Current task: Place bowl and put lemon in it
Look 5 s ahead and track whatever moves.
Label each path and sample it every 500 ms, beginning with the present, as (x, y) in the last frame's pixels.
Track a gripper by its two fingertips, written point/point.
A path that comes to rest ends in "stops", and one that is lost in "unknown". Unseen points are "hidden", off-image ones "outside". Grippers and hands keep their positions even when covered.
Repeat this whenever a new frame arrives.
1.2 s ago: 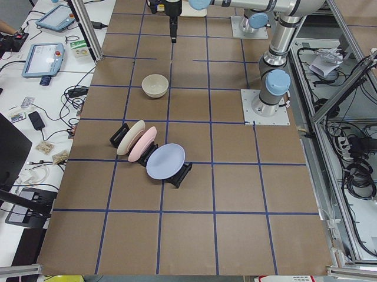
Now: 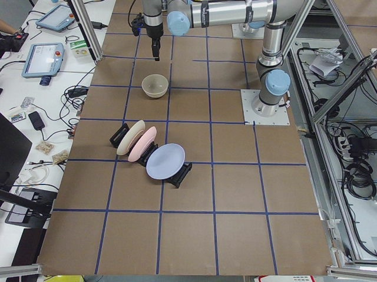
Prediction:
cream bowl: (155, 86) (155, 86) (155, 86) (155, 86) (154, 85) (155, 82) (159, 70) (166, 52) (169, 51) (170, 54) (170, 54)
robot's left gripper: (155, 67)/(156, 54) (149, 87)/(151, 74) (152, 102)/(152, 89) (154, 105)/(154, 93) (155, 101)/(155, 94) (155, 96)/(155, 96) (160, 81)/(160, 81) (167, 63)/(167, 63) (169, 61)/(169, 61) (171, 64)/(171, 64) (169, 66)/(169, 59)
robot's right gripper: outside outside outside outside outside (161, 2)/outside (162, 5)/outside (162, 2)/outside outside (161, 0)/outside (162, 4)/(163, 0)

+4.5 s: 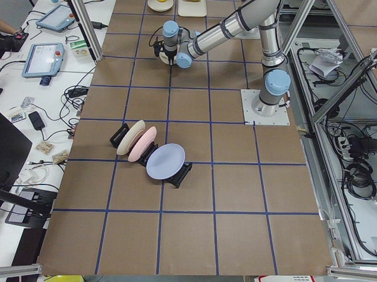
yellow lemon: hidden hidden hidden hidden (169, 46) (170, 49) (170, 53) stops
robot's left gripper: (171, 65)/(171, 65) (169, 65)/(169, 58) (169, 61)/(169, 50) (176, 58)/(177, 46) (173, 51)/(174, 39) stops
robot's right gripper: (161, 0)/outside (163, 5)/(163, 1) (166, 15)/(167, 11) (167, 30)/(168, 24) (166, 45)/(168, 39) (169, 54)/(171, 49) (169, 57)/(171, 52) (168, 57)/(171, 49) (166, 41)/(168, 33) (166, 13)/(170, 5) (173, 3)/outside

